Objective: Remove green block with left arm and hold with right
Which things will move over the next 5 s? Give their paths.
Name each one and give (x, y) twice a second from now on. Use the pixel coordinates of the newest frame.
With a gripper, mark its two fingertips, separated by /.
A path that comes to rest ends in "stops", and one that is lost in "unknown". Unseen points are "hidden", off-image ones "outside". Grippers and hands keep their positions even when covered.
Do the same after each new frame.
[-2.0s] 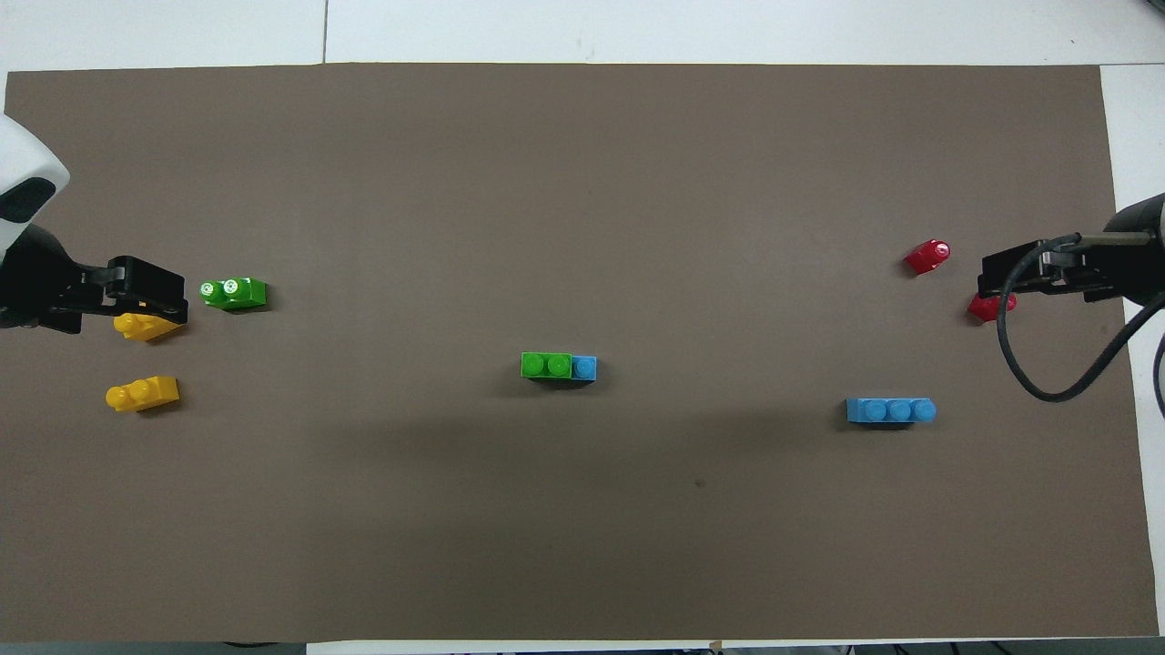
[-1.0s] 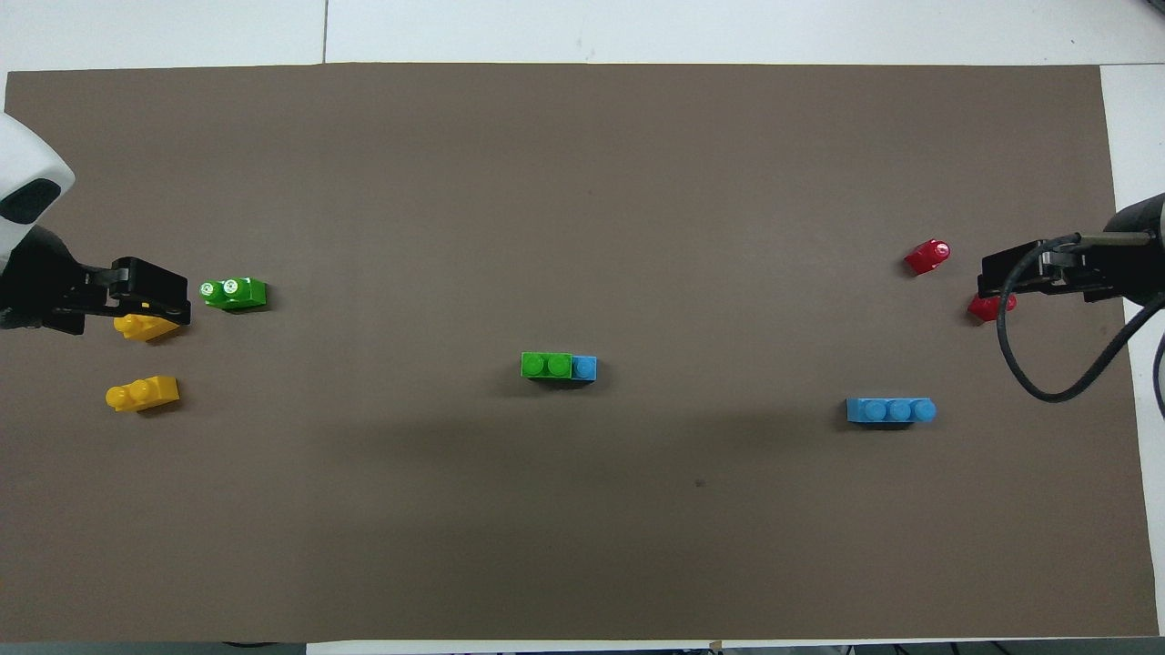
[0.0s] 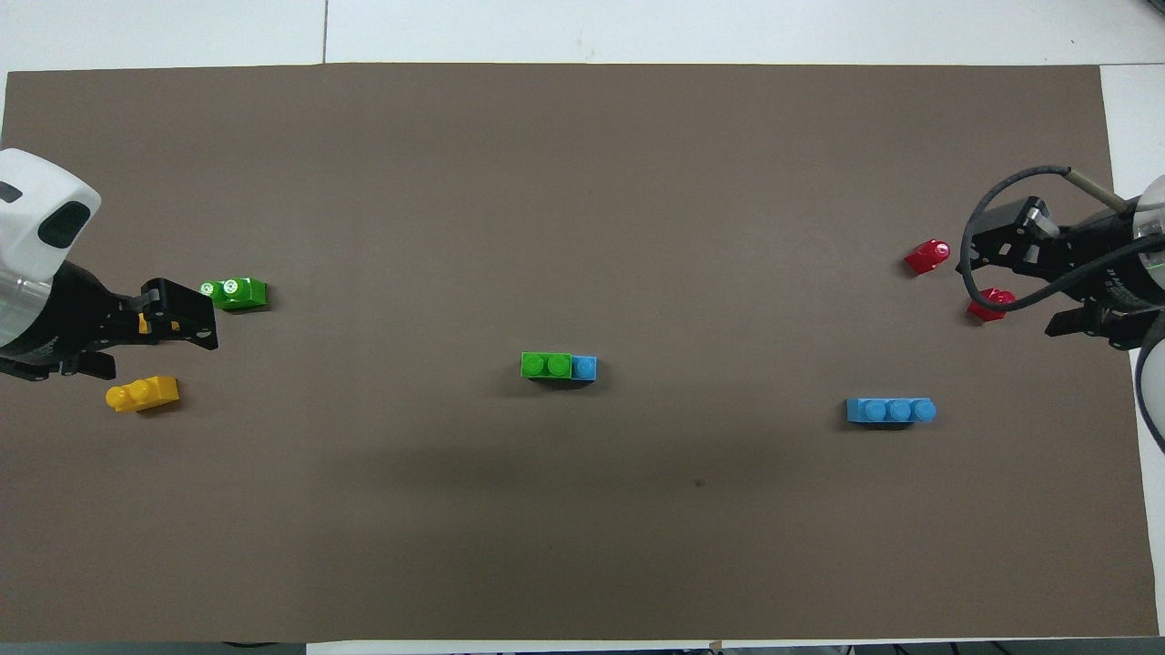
robot's left gripper: (203, 337)/(106, 365) (250, 319)/(173, 385) (305, 307)/(258, 393) (339, 313)/(311, 400) (425, 310)/(417, 390) (478, 313)/(474, 389) (498, 322)/(501, 394) (518, 329)/(522, 399) (528, 330)/(533, 398) (537, 338)/(544, 404) (536, 337)/(546, 403)
robot's right gripper: (1054, 318)/(968, 264) (942, 362)/(889, 281) (848, 377)/(817, 294) (747, 369)/(736, 290) (689, 378)/(678, 304) (651, 387)/(643, 316) (630, 394)/(625, 325) (607, 405)/(602, 338) (596, 405)/(592, 341) (593, 403)/(590, 339) (583, 403)/(581, 344)

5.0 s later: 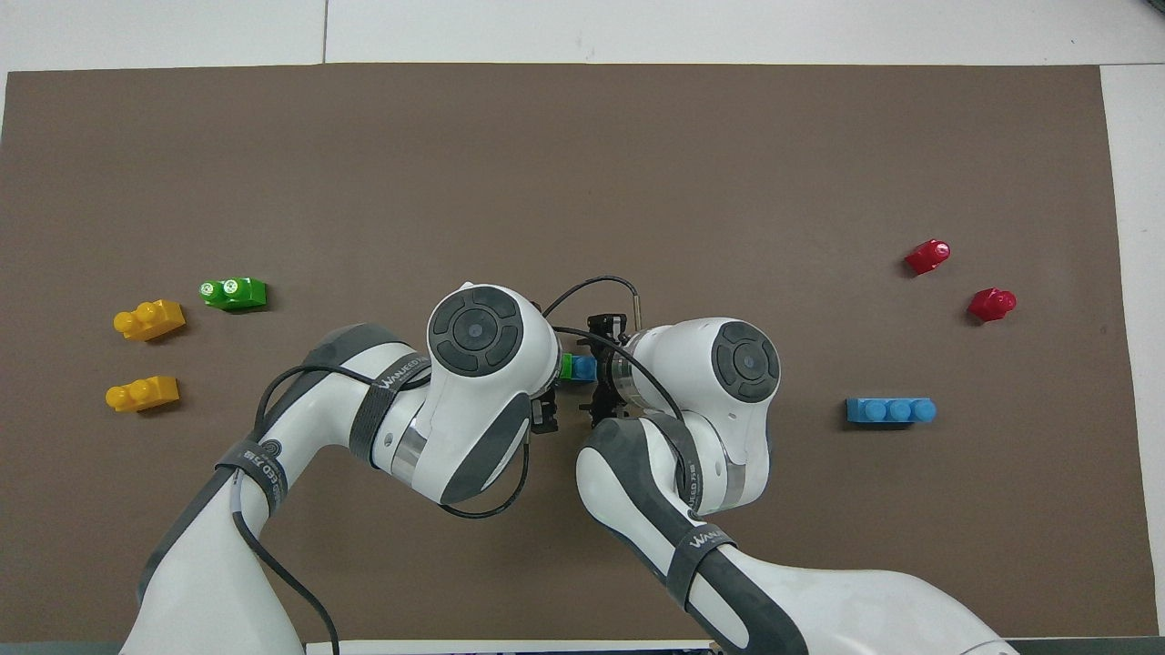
green two-stud block: (546, 366) hidden hidden (544, 366) (521, 353) (390, 365) (272, 392) (197, 415) (198, 415) (215, 422) (223, 425)
long blue block: (559, 369) (559, 369) (559, 369) (559, 369) (559, 369) (559, 369) (558, 366) (563, 354) (646, 292) (856, 280) (888, 297)
robot's left gripper: (536, 337)/(546, 403) (543, 343)/(552, 408) (546, 356)/(550, 385) (544, 358)/(548, 383) (511, 338)/(514, 366) (394, 351)/(387, 380) (287, 373)/(263, 396) (214, 398)/(185, 407) (217, 411)/(189, 414) (230, 421)/(204, 423) (244, 423)/(219, 425)
robot's right gripper: (582, 402)/(580, 344) (581, 393)/(580, 353) (577, 385)/(578, 361) (576, 384)/(576, 361) (578, 380)/(578, 357) (578, 381)/(578, 357) (578, 381)/(578, 357) (575, 371)/(576, 348) (668, 302)/(668, 275) (867, 292)/(864, 265) (901, 316)/(898, 291)

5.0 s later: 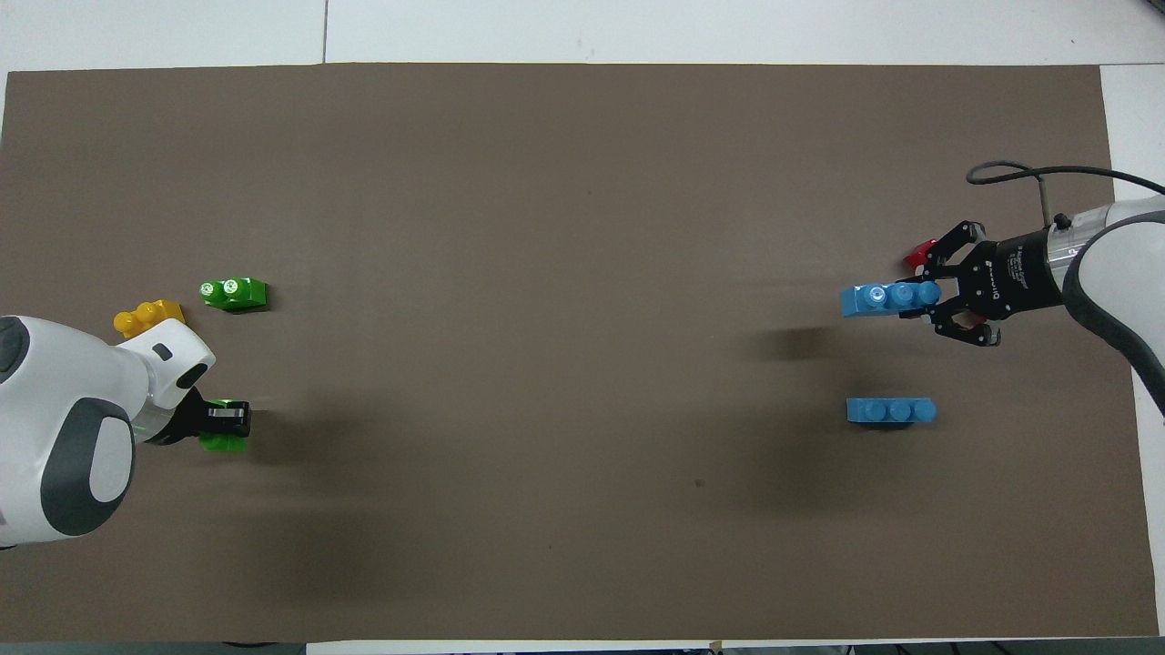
long blue block: (890, 298) (877, 313) (871, 315) stops
robot's left gripper: (245, 423)/(220, 425) (252, 424)/(227, 426) (258, 408)/(190, 415) (208, 372)/(130, 380) (174, 382)/(88, 391) (125, 388)/(27, 399) (95, 331)/outside (118, 329)/(19, 339) (144, 327)/(46, 332) (152, 327)/(53, 331) (145, 321)/(45, 325)
robot's right gripper: (900, 317)/(897, 292) (885, 326)/(882, 303) (884, 325)/(881, 302) (881, 325)/(878, 302) (880, 326)/(876, 303) (896, 330)/(883, 266) (940, 322)/(924, 249) (1017, 308)/(987, 224) (1064, 304)/(986, 243) (1117, 276)/(1016, 268) (1132, 272)/(1028, 270)

